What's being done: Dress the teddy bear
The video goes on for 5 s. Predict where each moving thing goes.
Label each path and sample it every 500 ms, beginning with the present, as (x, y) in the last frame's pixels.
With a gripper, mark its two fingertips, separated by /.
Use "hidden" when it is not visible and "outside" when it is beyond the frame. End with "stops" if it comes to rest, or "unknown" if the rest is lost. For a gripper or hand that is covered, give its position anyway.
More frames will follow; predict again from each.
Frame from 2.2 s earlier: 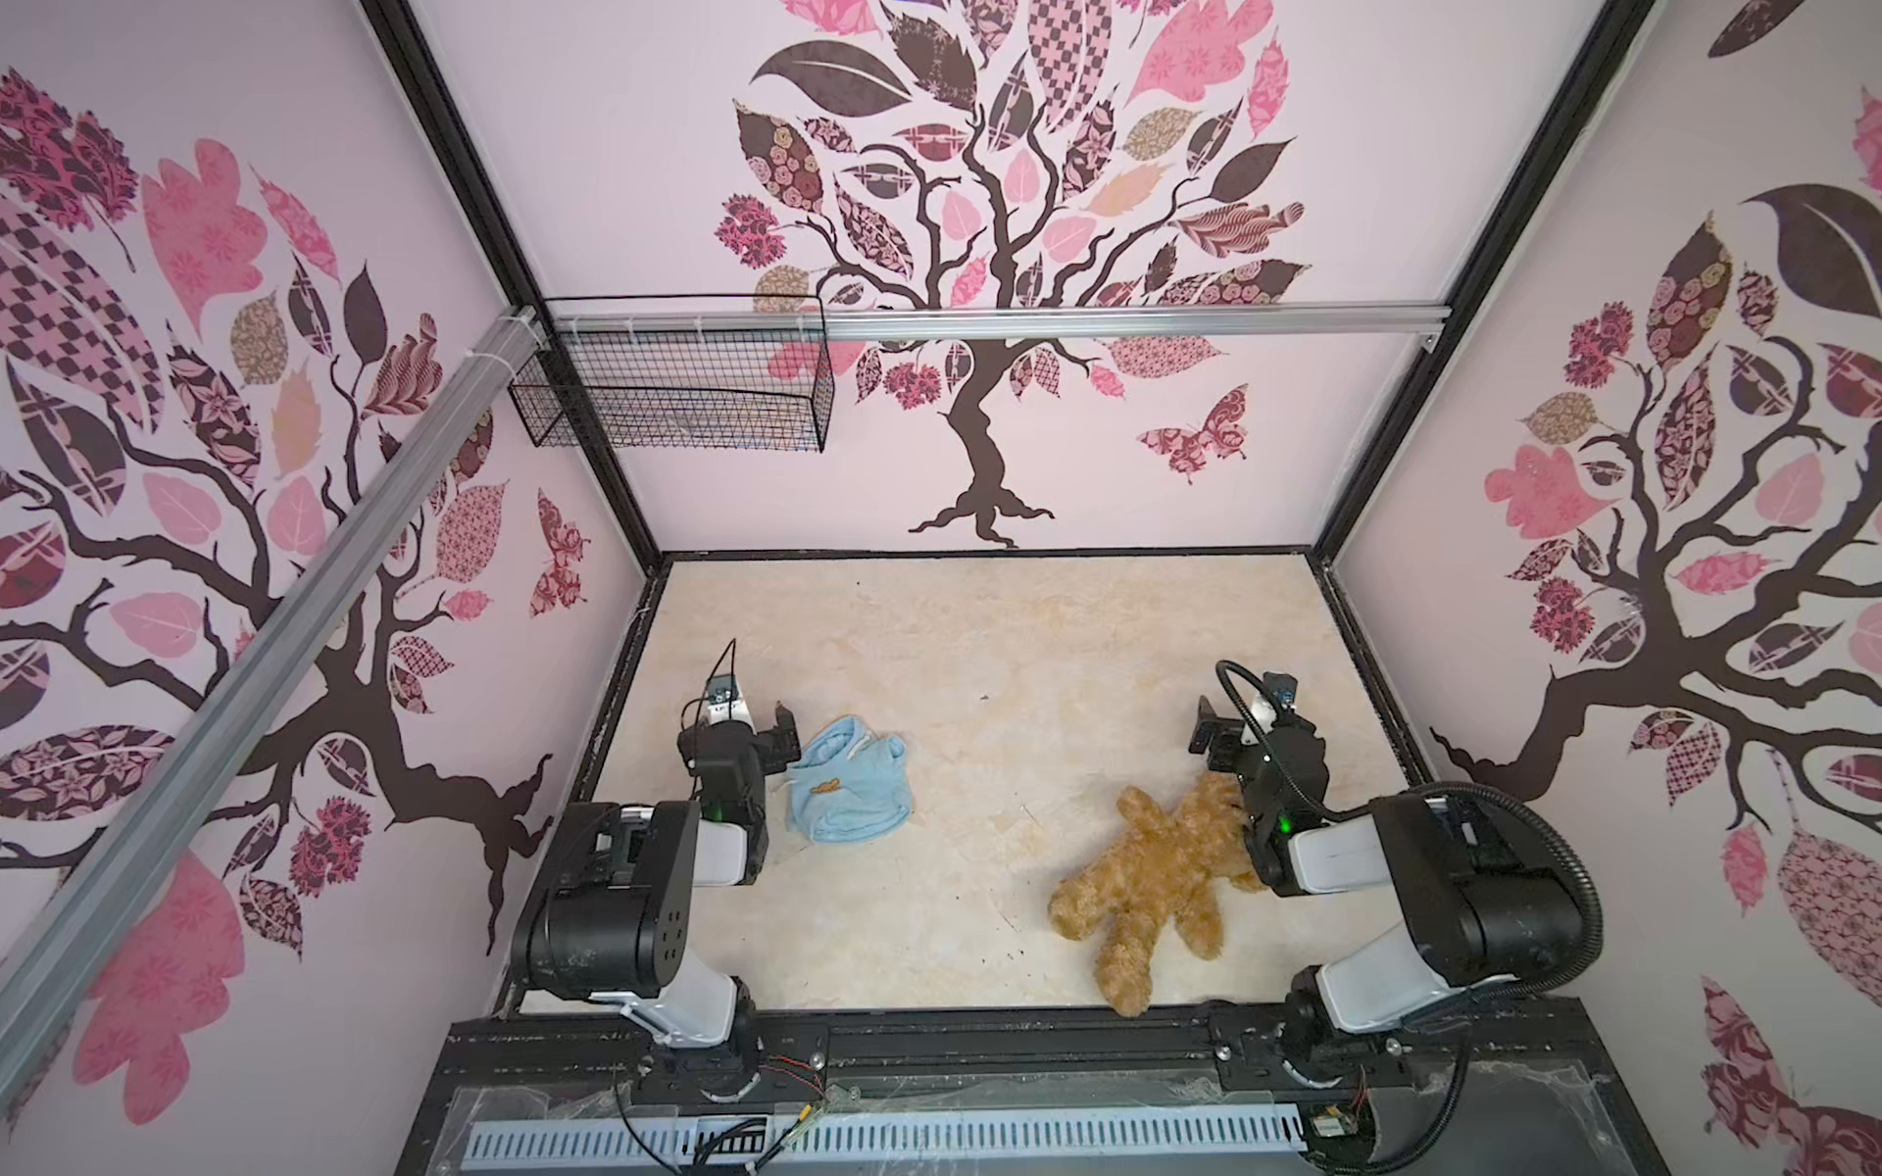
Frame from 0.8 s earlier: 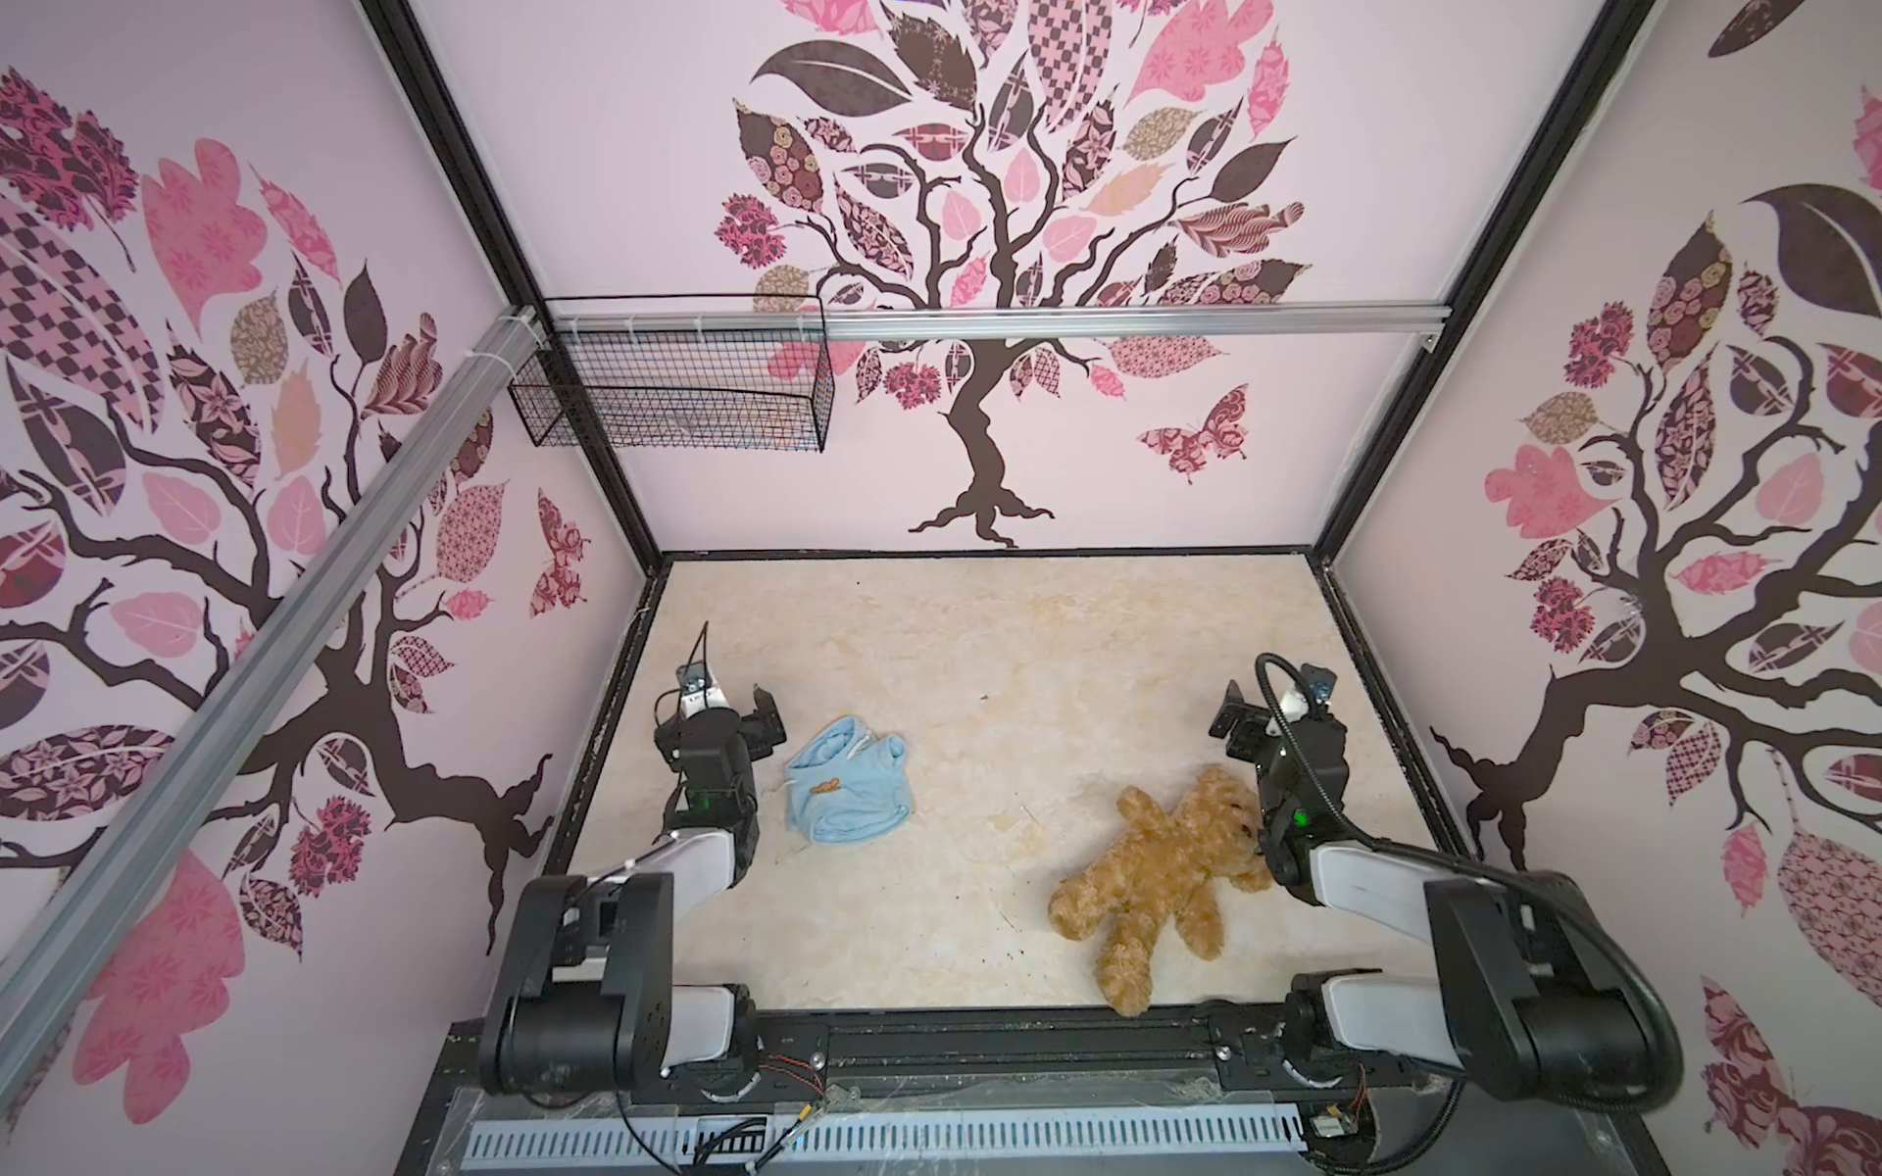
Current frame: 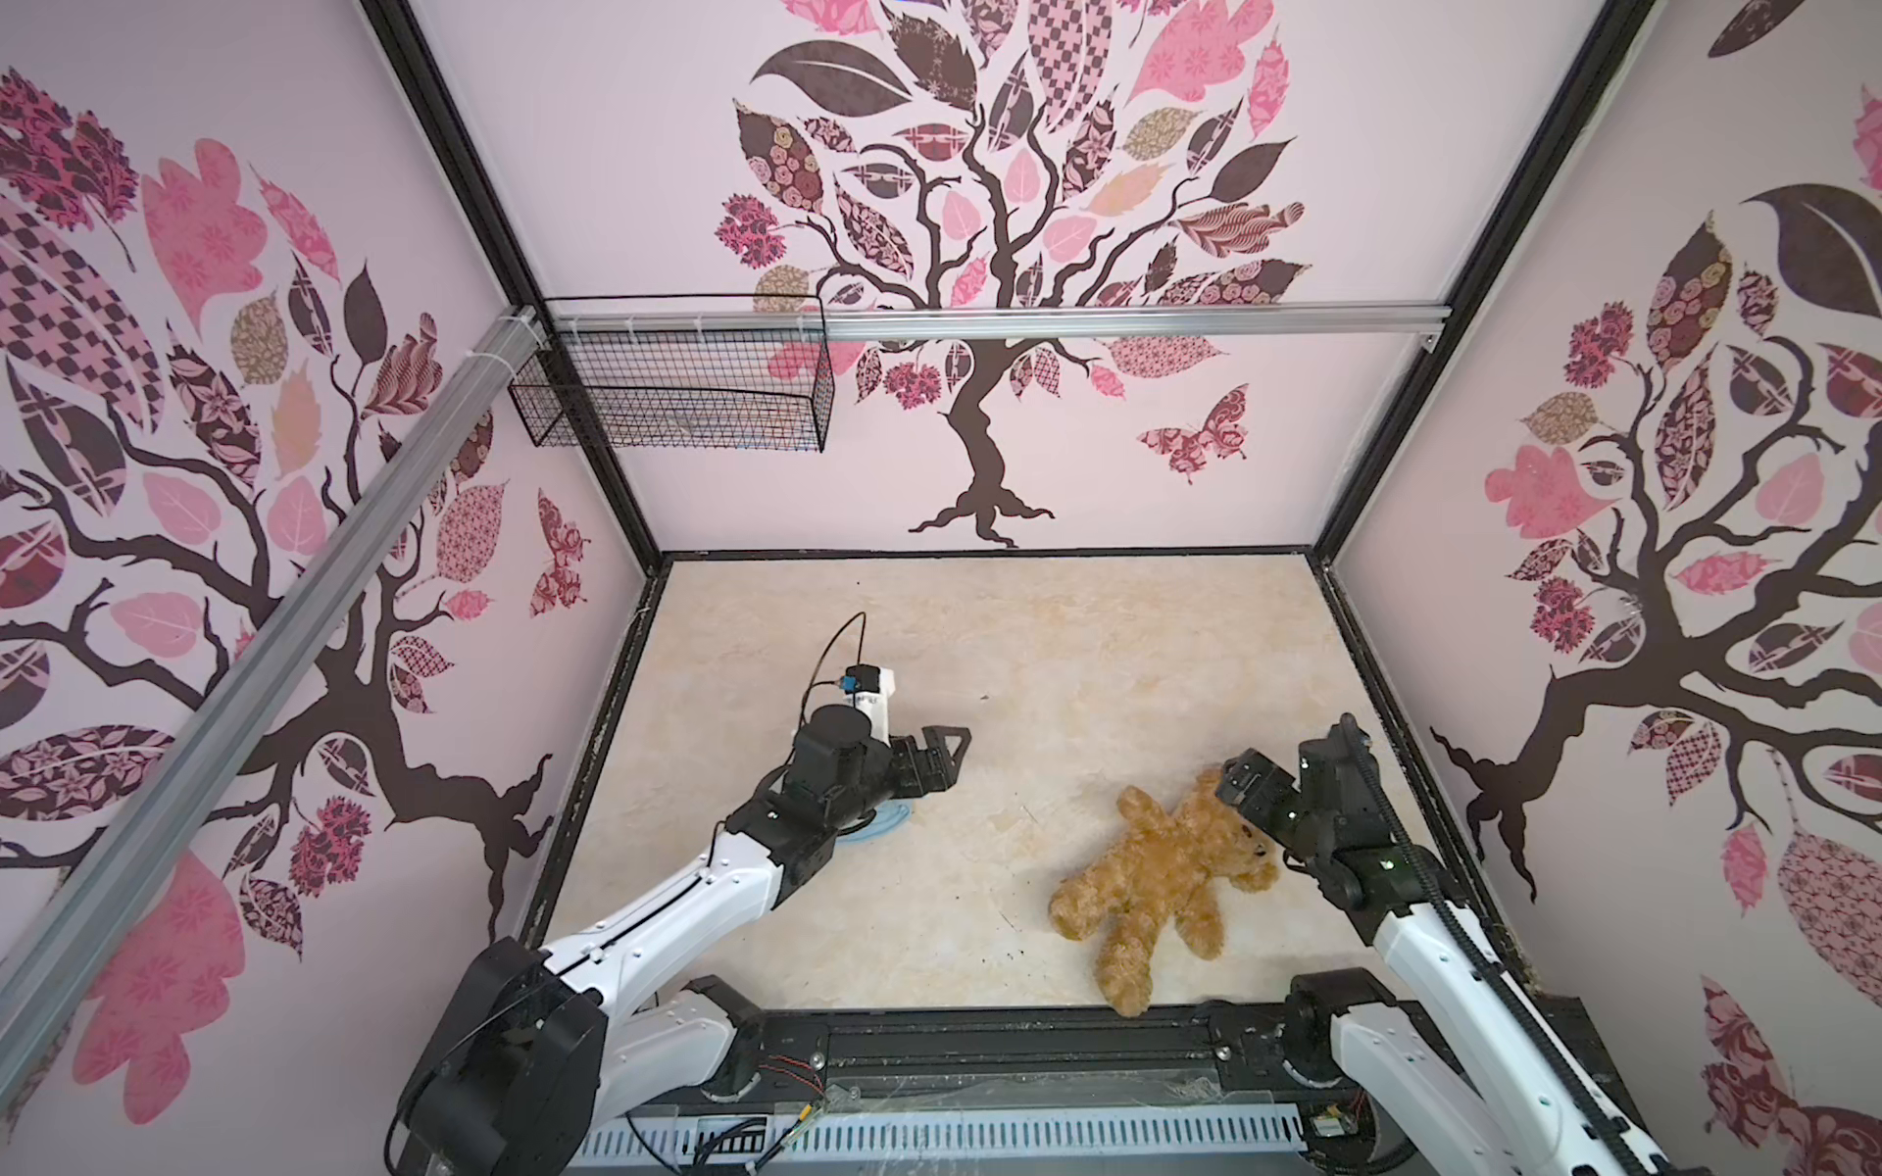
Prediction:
brown teddy bear: (1167, 870) (1157, 865) (1125, 833) (1100, 789) (1085, 747) (1070, 705) (1084, 697) (1069, 758) stops
robot's left gripper: (912, 741)/(967, 735) (972, 776)/(1026, 784) (1047, 806)/(1100, 826) (1073, 778)/(1112, 793) (1004, 679)/(1031, 683) (1033, 679)/(1054, 691) (1008, 680)/(1047, 691) (848, 723)/(917, 711) (794, 783)/(864, 762) (818, 788)/(875, 768) (885, 767)/(929, 751)
robot's right gripper: (1225, 766)/(1286, 810) (1204, 813)/(1245, 840) (1157, 759)/(1173, 767) (1117, 725)/(1131, 730) (1093, 723)/(1133, 717) (1059, 745)/(1063, 725) (1065, 729)/(1069, 724) (1072, 795)/(1080, 796) (1078, 778)/(1120, 783) (1097, 737)/(1143, 735) (1074, 766)/(1118, 760)

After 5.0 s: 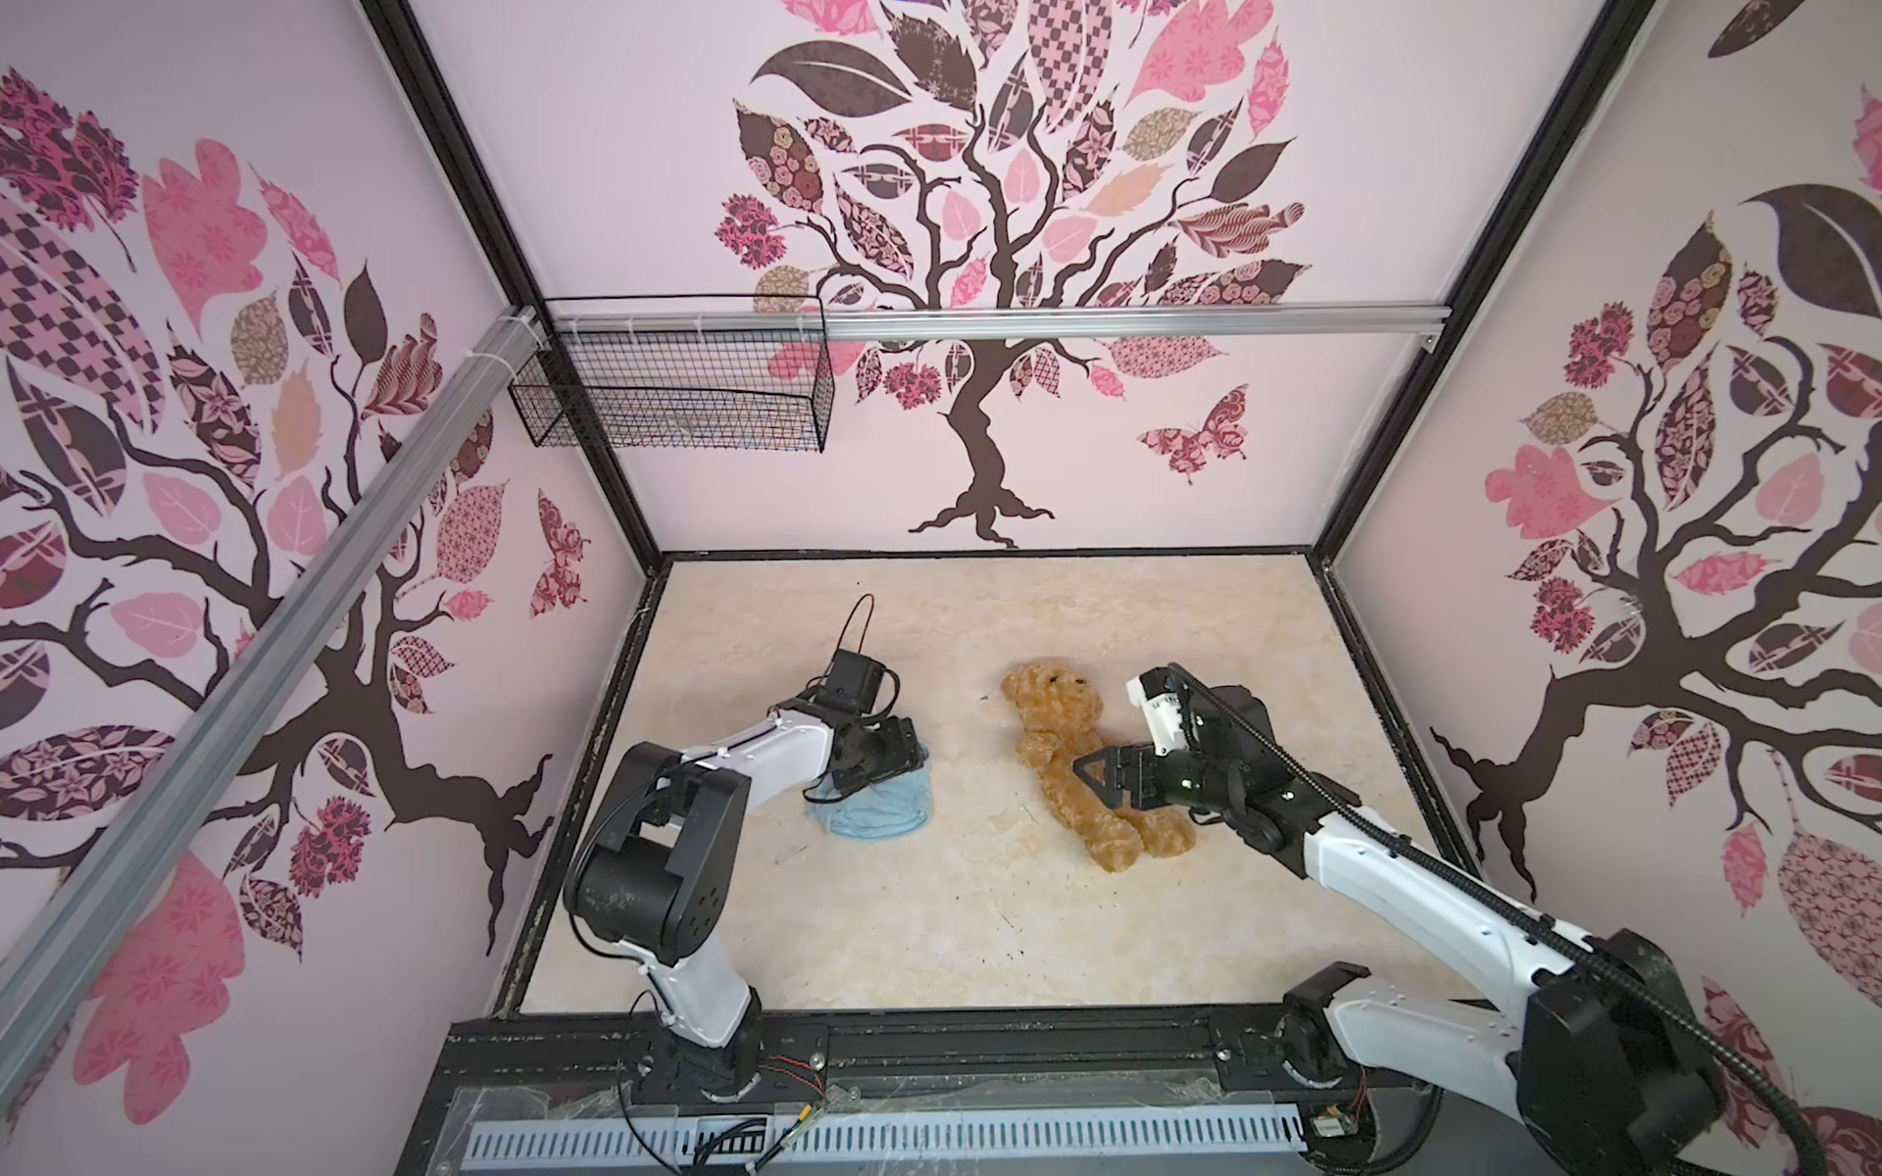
light blue shirt: (873, 785) (918, 776) (921, 777) (922, 783) (911, 792) (910, 794) (906, 801) stops
robot's left gripper: (877, 771)/(921, 754) (886, 744)/(938, 743) (884, 760)/(921, 793) (911, 773)/(912, 774) (895, 783)/(897, 783) (898, 783)/(900, 783) (891, 790)/(918, 798) (882, 780)/(929, 806) (872, 797)/(921, 826) (870, 769)/(910, 791) (880, 785)/(898, 794)
robot's right gripper: (1074, 766)/(1118, 759) (1072, 766)/(1116, 760) (1066, 767)/(1108, 761) (1037, 799)/(1074, 776) (941, 836)/(980, 800) (944, 785)/(964, 768) (946, 784)/(948, 783) stops

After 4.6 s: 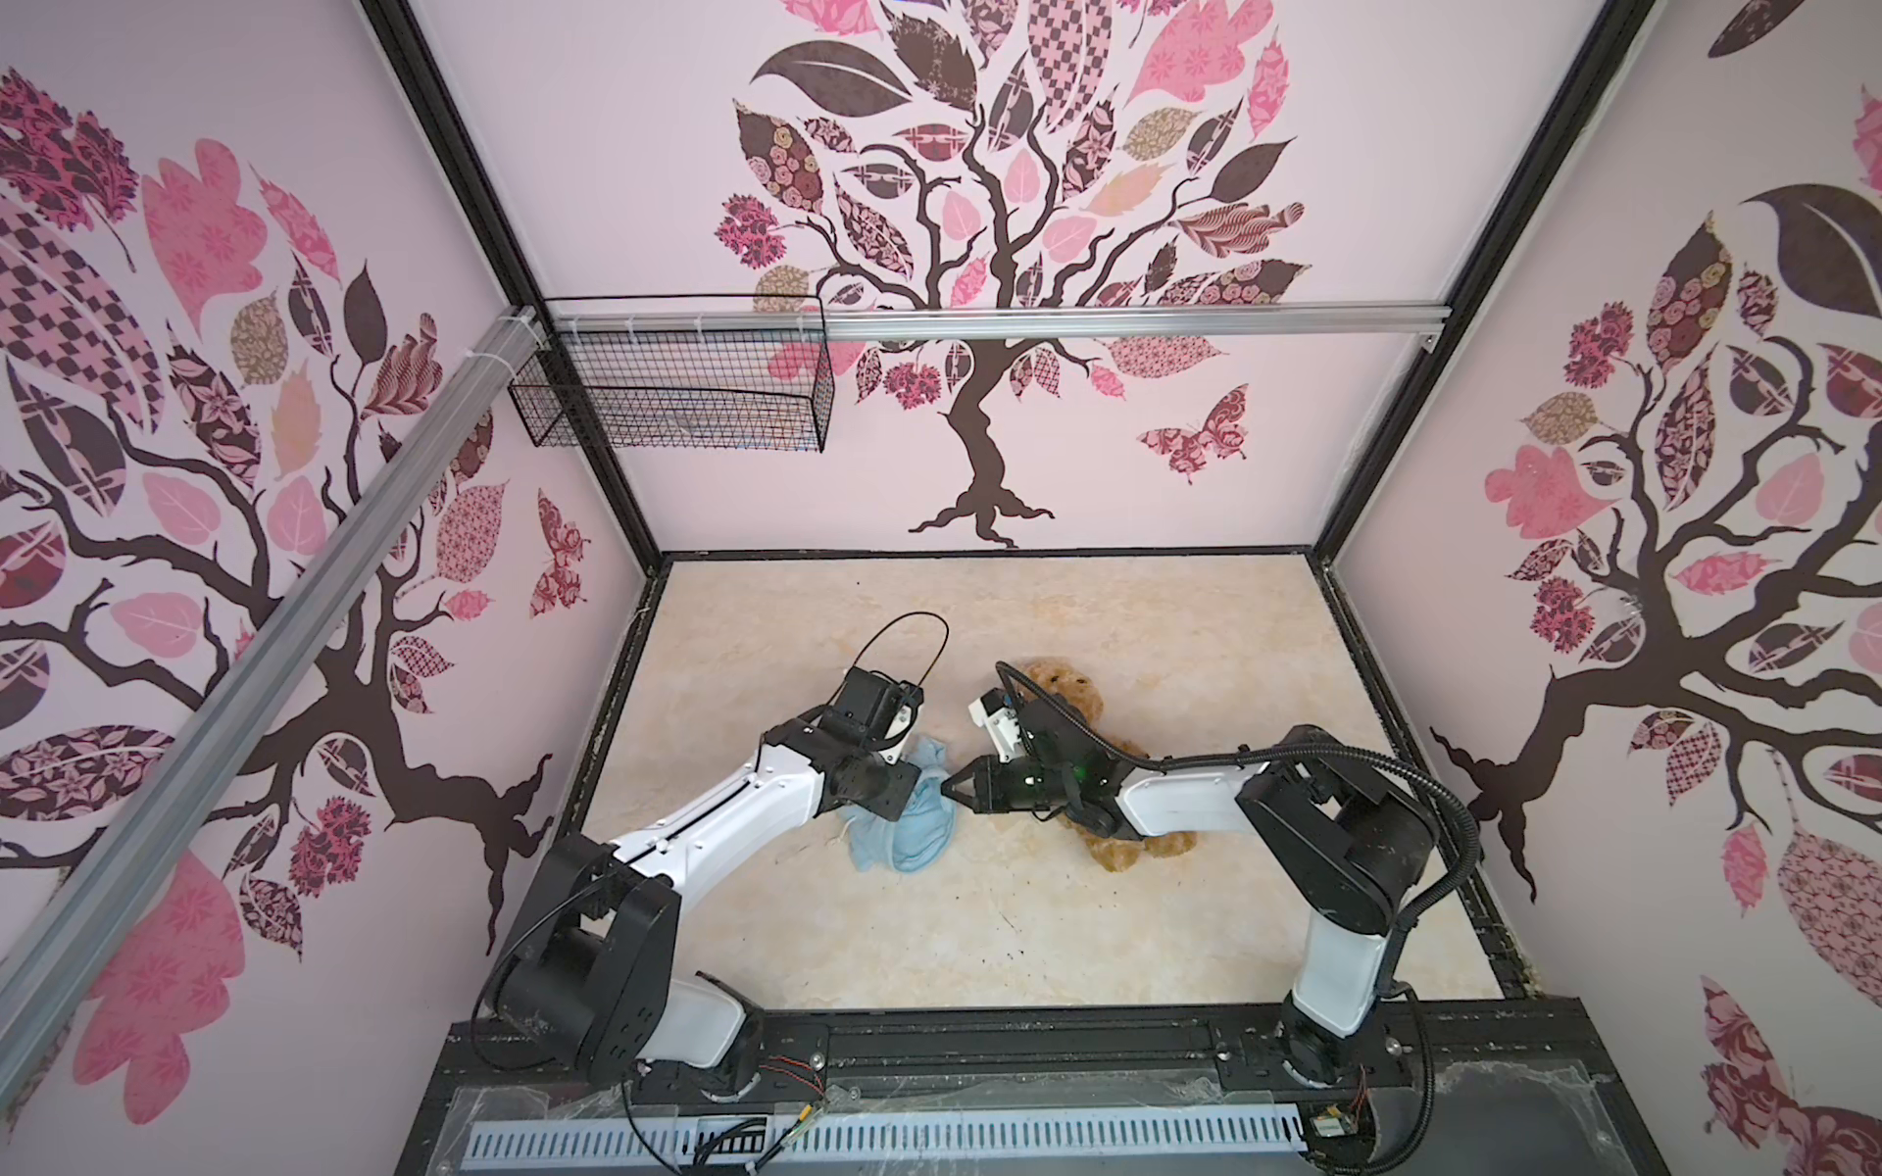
brown teddy bear: (1082, 764) (1082, 764) (1082, 764) (1082, 764) (1081, 764) (1079, 796) (1072, 879) (1050, 883) (1043, 853) (1058, 852) (1083, 856)
light blue shirt: (903, 808) (903, 808) (905, 804) (909, 792) (913, 785) (916, 779) (923, 772) (936, 779) (936, 779) (935, 784) (938, 794)
robot's left gripper: (872, 771)/(908, 790) (883, 791)/(898, 799) (898, 805)/(900, 806) (886, 780)/(888, 780) (894, 778)/(896, 779) (896, 776)/(898, 776) (906, 754)/(908, 754) (923, 766)/(925, 767) (931, 779)/(933, 780) stops
robot's right gripper: (943, 787)/(944, 787) (943, 786)/(944, 786) (937, 776)/(946, 776) (989, 728)/(1034, 715) (1050, 709)/(1105, 716) (1045, 728)/(1060, 728) (1017, 864)/(1024, 858) (981, 871)/(985, 867) (989, 819)/(994, 816) (996, 817)/(1002, 813) (1031, 812)/(1039, 808)

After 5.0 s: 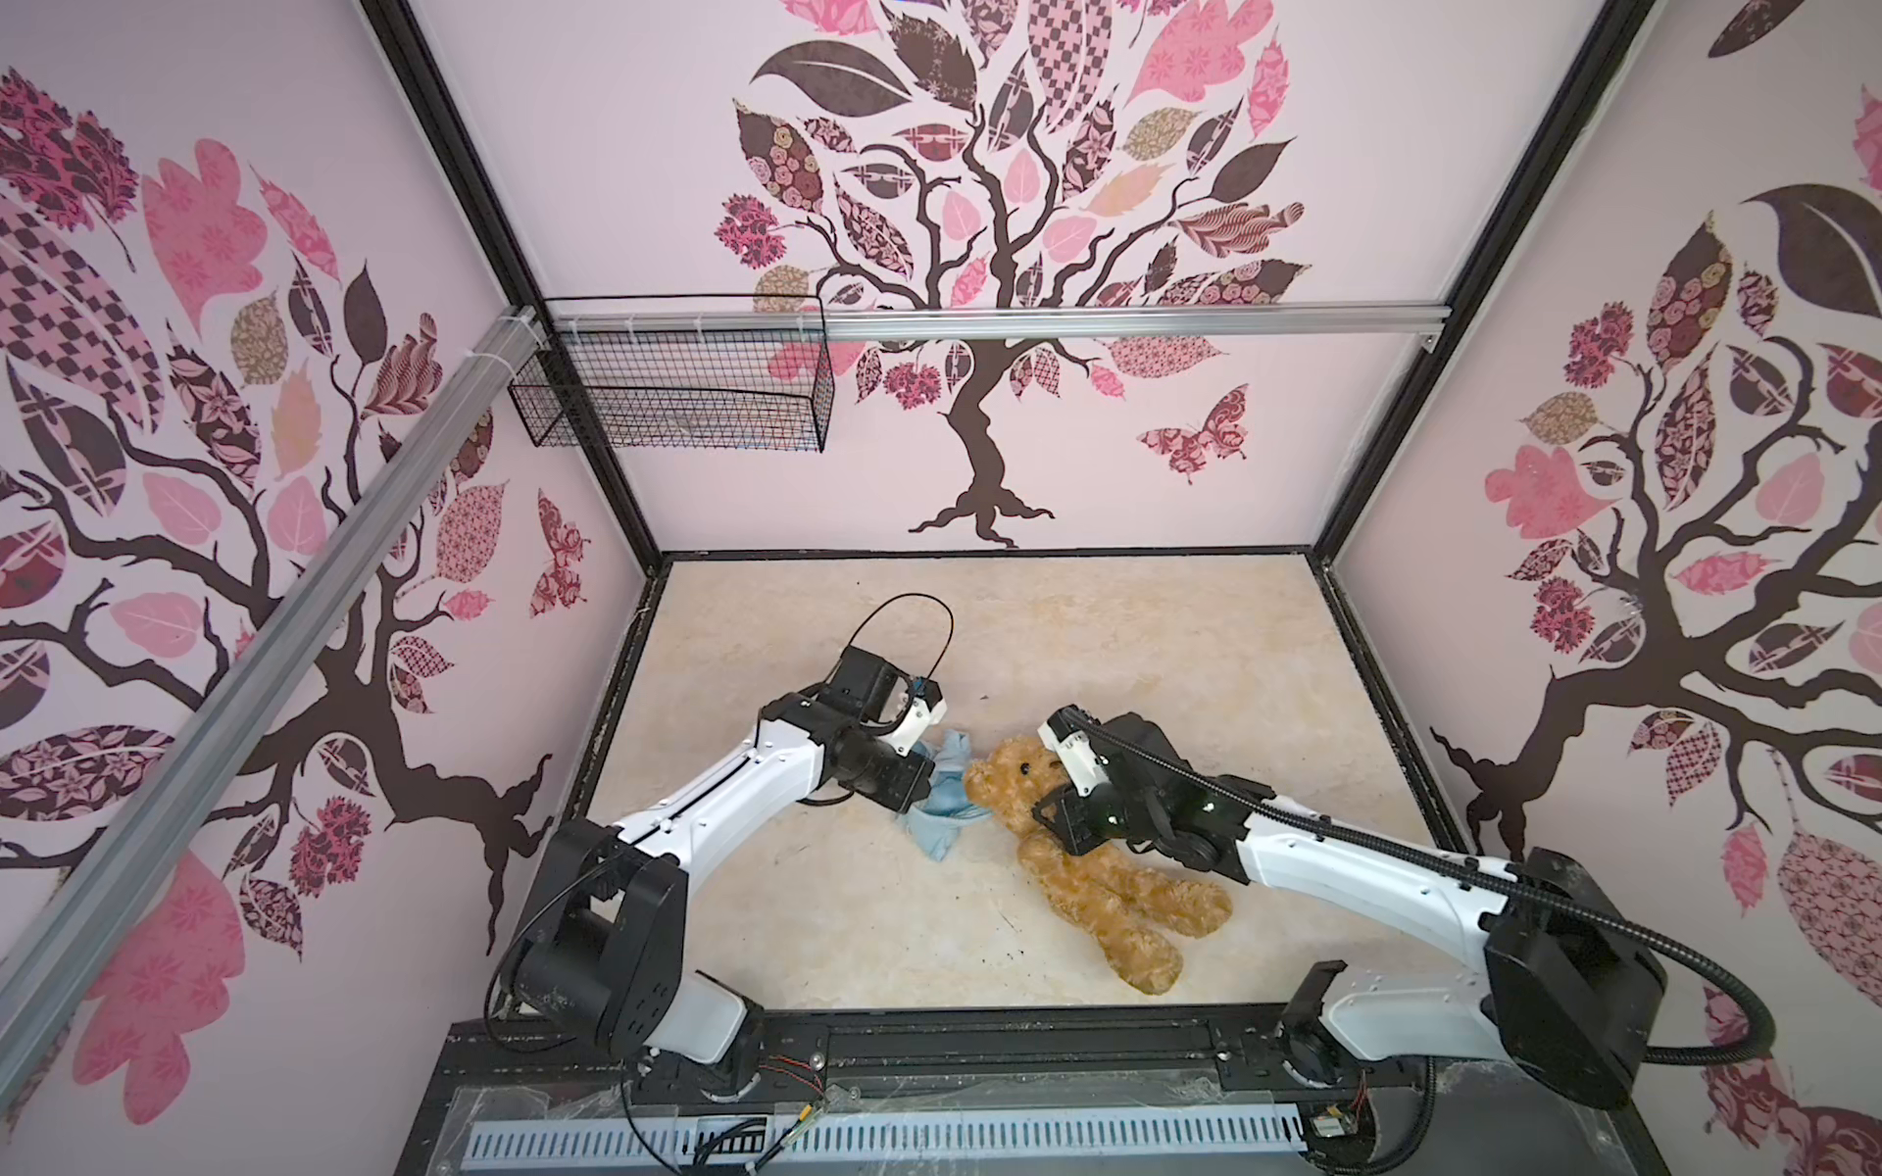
brown teddy bear: (1085, 856) (1081, 867) (1063, 876) (1062, 893) (1061, 893) (1050, 881) stops
robot's left gripper: (924, 790)/(925, 791) (930, 776)/(932, 776) (937, 779)/(938, 780) (943, 778)/(945, 779) (936, 780)/(937, 781) (937, 786)/(938, 787) (936, 791)/(937, 792) (944, 791)/(945, 792) (959, 773)/(961, 773) (946, 787)/(948, 788) (949, 786)/(950, 787)
robot's right gripper: (1034, 811)/(1042, 807) (1027, 814)/(1036, 808) (1005, 828)/(1014, 821) (996, 871)/(1003, 862) (1010, 902)/(1013, 894) (992, 862)/(995, 857) (1005, 851)/(1010, 846) (1001, 836)/(1008, 832) (991, 852)/(997, 846) (1017, 856)/(1021, 850) (1005, 878)/(1006, 874)

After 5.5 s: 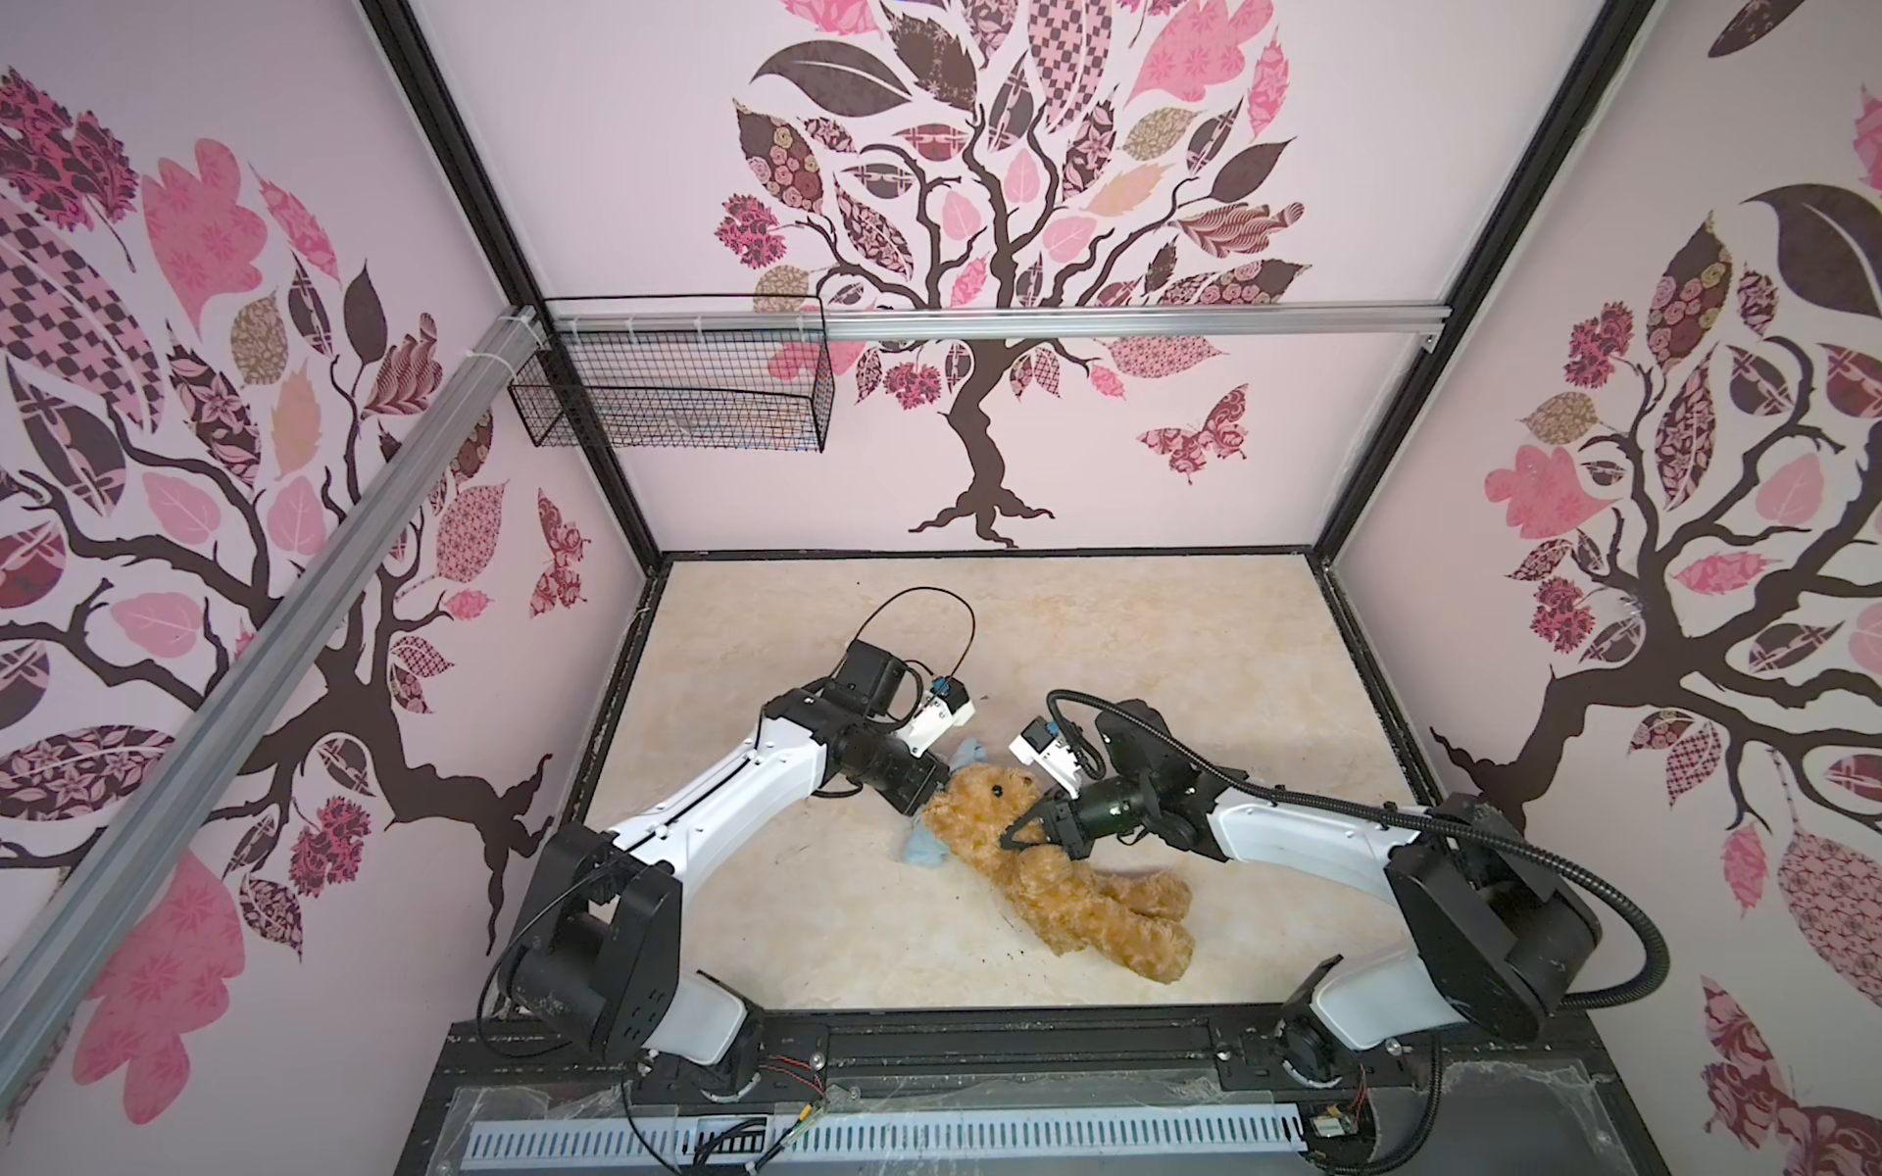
light blue shirt: (941, 803) (940, 804) (937, 803) (935, 788) (956, 764) (968, 761) (962, 763) (960, 774) (962, 791) stops
robot's left gripper: (949, 790)/(950, 792) (955, 793)/(957, 794) (974, 797)/(979, 798) (974, 771)/(987, 774) (1007, 778)/(1016, 778) (997, 791)/(1022, 793) (964, 763)/(989, 766) (934, 749)/(944, 753) (951, 772)/(965, 780) (957, 797)/(982, 811) (969, 794)/(994, 804)

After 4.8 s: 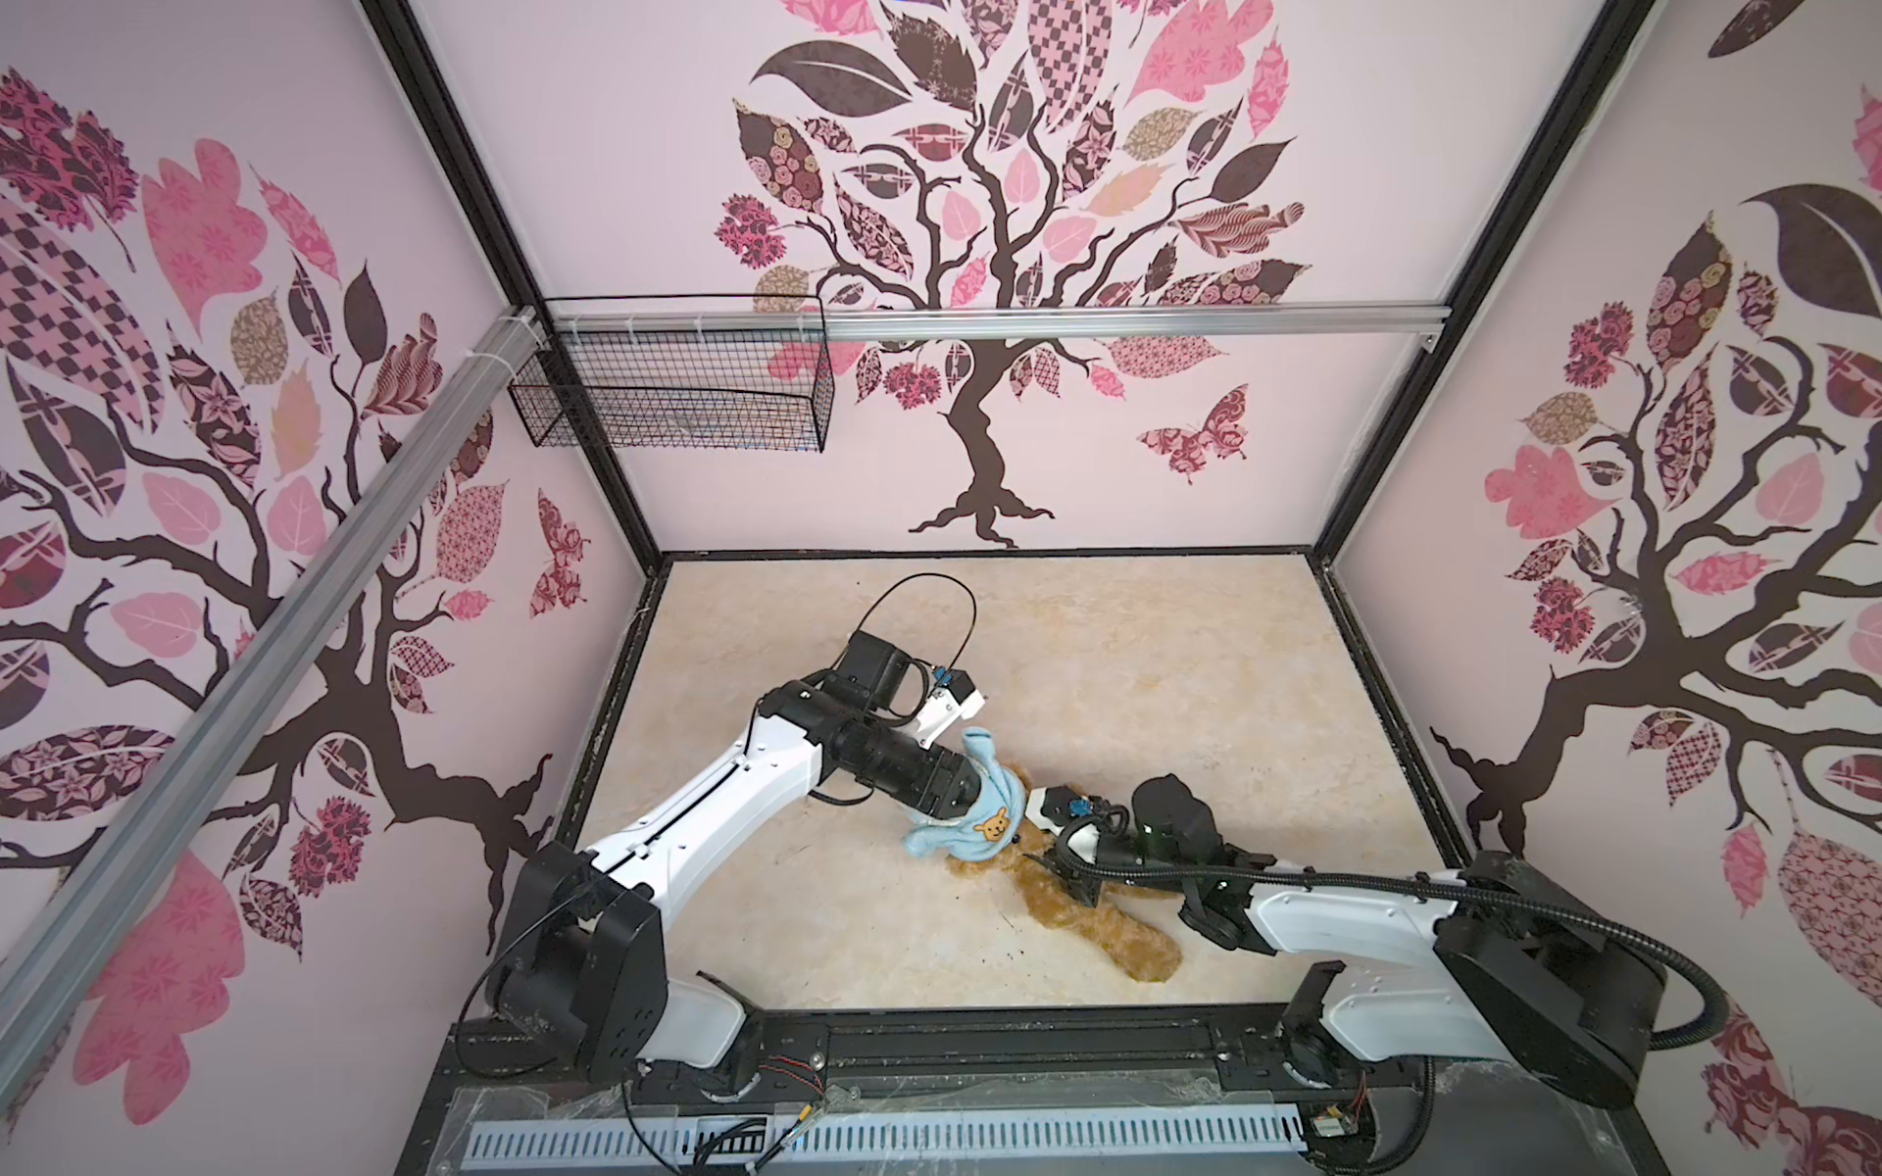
brown teddy bear: (1059, 867) (1059, 867) (1052, 867) (1047, 862) (1037, 836) (1029, 814) (1032, 820) stops
robot's left gripper: (966, 795)/(991, 806) (969, 799)/(994, 809) (979, 815)/(1003, 823) (991, 817)/(996, 818) (967, 788)/(970, 790) (956, 778)/(959, 781) (955, 791)/(958, 795) (958, 795)/(960, 799) (959, 797)/(962, 801) (958, 799)/(960, 804) (957, 813)/(959, 818)
robot's right gripper: (1010, 846)/(1013, 835) (1009, 843)/(1012, 833) (999, 845)/(1003, 835) (1003, 835)/(1007, 826) (1023, 843)/(1053, 804) (1031, 773)/(1066, 747) (999, 783)/(1012, 778) (976, 769)/(986, 765) (968, 765)/(970, 765) (1013, 747)/(1013, 747) (1001, 739)/(1001, 740)

